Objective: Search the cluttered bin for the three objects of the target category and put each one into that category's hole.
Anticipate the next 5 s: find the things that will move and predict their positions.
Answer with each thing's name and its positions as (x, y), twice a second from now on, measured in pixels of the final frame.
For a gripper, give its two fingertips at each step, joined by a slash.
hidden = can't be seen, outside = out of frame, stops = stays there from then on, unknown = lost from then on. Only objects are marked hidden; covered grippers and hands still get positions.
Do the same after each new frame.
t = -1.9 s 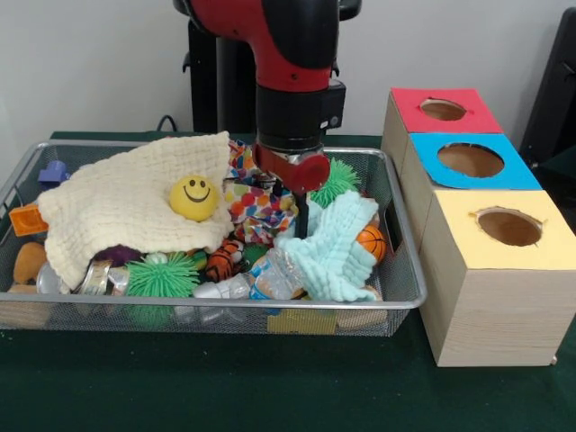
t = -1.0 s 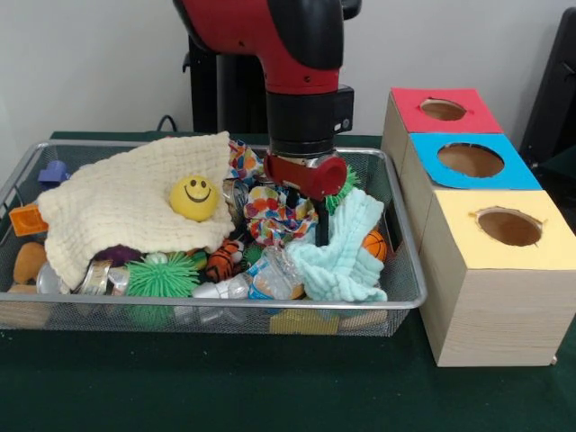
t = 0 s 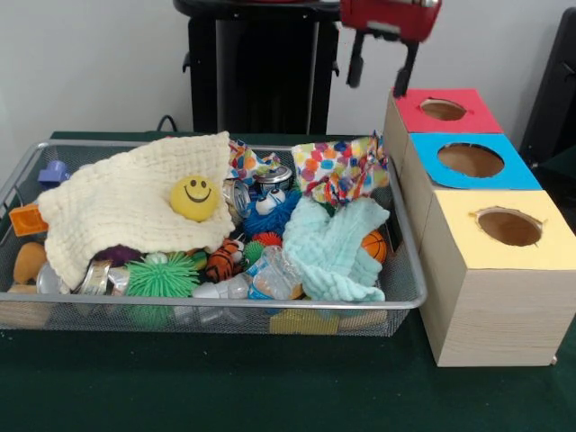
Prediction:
gripper: (376, 74)/(341, 66) (296, 36)/(259, 27) (267, 83)/(226, 78) (300, 119)/(267, 120) (331, 138)/(303, 141) (347, 161)/(322, 167) (338, 190)/(315, 198) (328, 203)/(305, 212) (331, 220)/(309, 229) (337, 229)/(312, 238) (342, 226)/(317, 234)

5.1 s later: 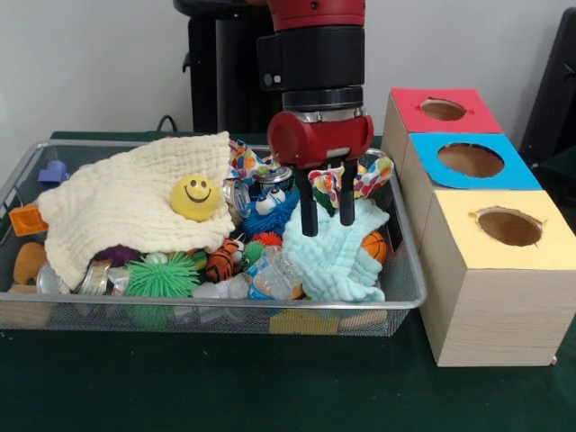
gripper: (343, 226)/(317, 234) (354, 234)/(332, 241) (343, 240)/(324, 246) (298, 247)/(276, 252) (264, 246)/(241, 251) (260, 246)/(237, 251) (263, 247)/(239, 252) (270, 247)/(245, 252) (279, 244)/(256, 249) (300, 245)/(281, 250) (321, 250)/(307, 255)

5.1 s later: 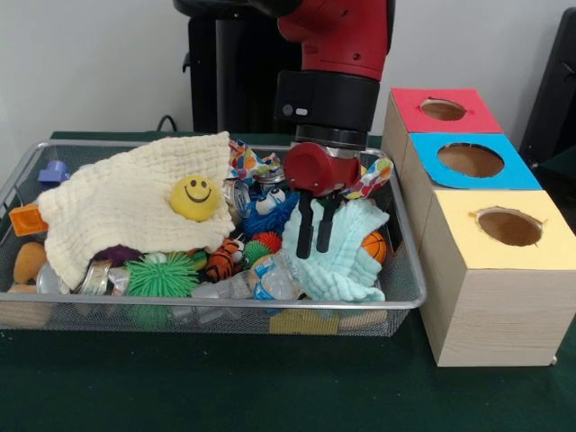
crushed clear plastic bottle with blue label: (274, 282) (270, 280) (269, 280) (265, 283) (256, 284) (250, 284) (246, 280) (245, 276) (265, 279) stops
gripper: (318, 253)/(305, 258) (296, 254)/(282, 258) (278, 249)/(263, 251) (286, 257)/(277, 259) (284, 265)/(277, 268) (284, 261)/(279, 262) (267, 247)/(260, 245) (218, 229)/(206, 223) (190, 231)/(172, 223) (146, 256)/(111, 249) (171, 230)/(137, 223)

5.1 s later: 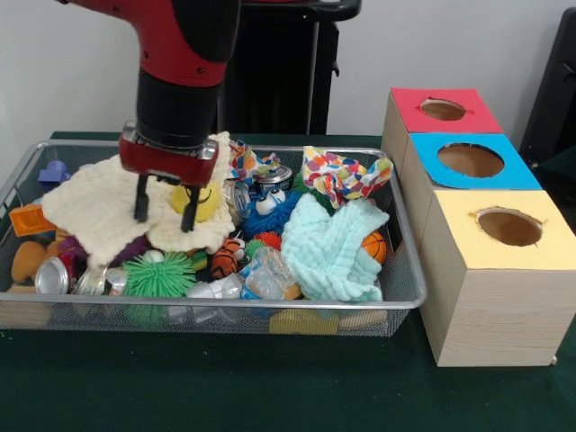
gripper: (162, 234)/(127, 227) (244, 206)/(211, 200) (288, 192)/(255, 185) (306, 190)/(275, 180) (319, 196)/(290, 184) (313, 206)/(286, 194) (291, 211)/(265, 198) (266, 210)/(242, 196) (252, 221)/(229, 207) (268, 238)/(245, 225) (299, 251)/(275, 238)

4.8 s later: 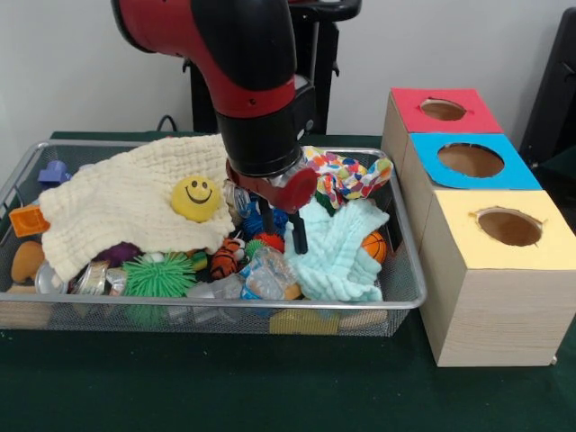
crushed clear plastic bottle with blue label: (265, 279) (265, 279) (244, 280) (224, 278) (216, 282) (214, 282) (222, 272) (240, 239) (243, 198) (292, 145) (357, 99)
gripper: (291, 248)/(268, 235) (298, 259)/(274, 246) (271, 285)/(246, 272) (246, 288)/(223, 274) (230, 284)/(222, 279) (225, 281)/(218, 277) (231, 267)/(224, 263) (249, 236)/(241, 233) (251, 193)/(243, 189) (312, 135)/(303, 133) (366, 96)/(357, 93)

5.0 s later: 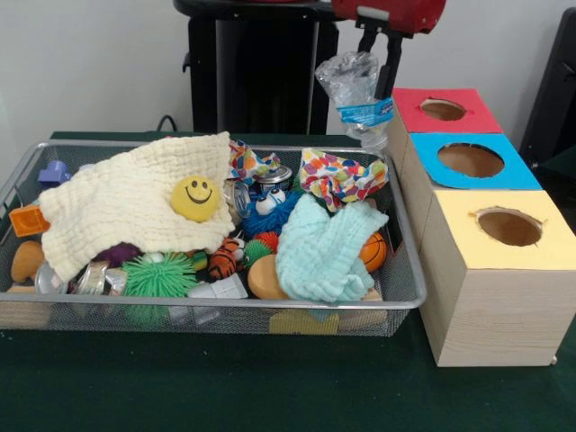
crushed clear plastic bottle with blue label: (357, 99) (374, 82) (373, 75) (375, 75) (414, 77) (416, 89) (421, 109) (437, 116) (450, 113) (446, 118) (445, 122)
gripper: (366, 96)/(357, 93) (388, 76)/(380, 74) (382, 71)/(375, 69) (386, 71)/(380, 68) (424, 74)/(418, 71) (427, 86)/(422, 83) (424, 101)/(419, 99) (445, 112)/(440, 110) (462, 107)/(456, 105) (453, 113)/(448, 110) (454, 118)/(449, 115)

